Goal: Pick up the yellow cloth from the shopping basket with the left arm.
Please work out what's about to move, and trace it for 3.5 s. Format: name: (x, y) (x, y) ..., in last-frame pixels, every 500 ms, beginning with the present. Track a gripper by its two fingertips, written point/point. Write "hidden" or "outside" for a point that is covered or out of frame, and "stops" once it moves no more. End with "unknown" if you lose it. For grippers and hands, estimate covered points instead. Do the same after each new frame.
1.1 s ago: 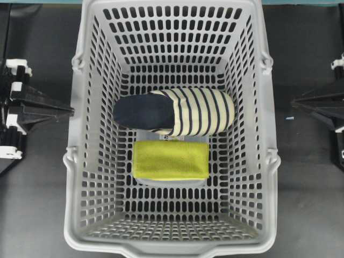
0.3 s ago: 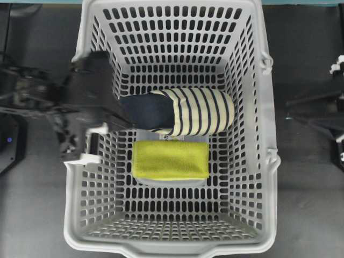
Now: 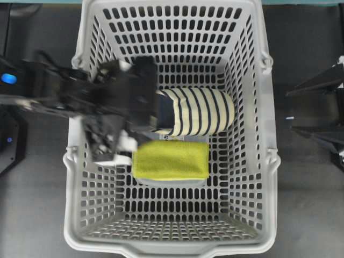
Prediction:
yellow cloth: (171, 160) (171, 160) (170, 161) (175, 160) (179, 158) (177, 152) stops
robot's left gripper: (165, 111)/(162, 145) (192, 142)/(186, 182) (189, 148)/(183, 184) (186, 163)/(185, 169) (201, 155)/(200, 163) (197, 147)/(196, 155) stops
robot's right gripper: (303, 148)/(298, 102) (304, 148)/(299, 102) (306, 148)/(301, 103) (315, 146)/(309, 101) (319, 146)/(313, 102) (322, 145)/(316, 101) (322, 146)/(316, 102) (322, 148)/(315, 105)

